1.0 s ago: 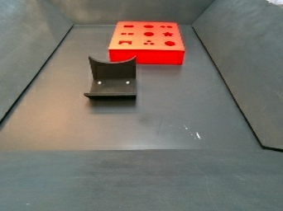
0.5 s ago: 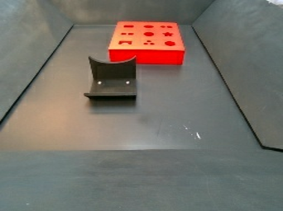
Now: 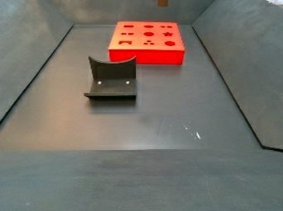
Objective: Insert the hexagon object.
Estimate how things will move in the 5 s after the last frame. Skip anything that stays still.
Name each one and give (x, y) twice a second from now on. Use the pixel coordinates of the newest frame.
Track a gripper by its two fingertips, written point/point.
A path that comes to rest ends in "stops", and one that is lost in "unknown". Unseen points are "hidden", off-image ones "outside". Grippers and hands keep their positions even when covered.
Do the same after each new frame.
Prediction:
brown hexagon peg: (163, 3) (168, 8) (169, 12) (171, 14) (173, 20) (174, 21) (175, 23) (174, 27) (174, 31) (176, 33) (176, 35)
robot gripper: outside outside (163, 3)/(176, 2) (166, 8)/(179, 5) (168, 14)/(180, 13) (169, 16)/(182, 15) (170, 19)/(182, 17) (169, 23)/(181, 21) (170, 29)/(181, 26) (171, 32)/(182, 30) (170, 35)/(182, 33)

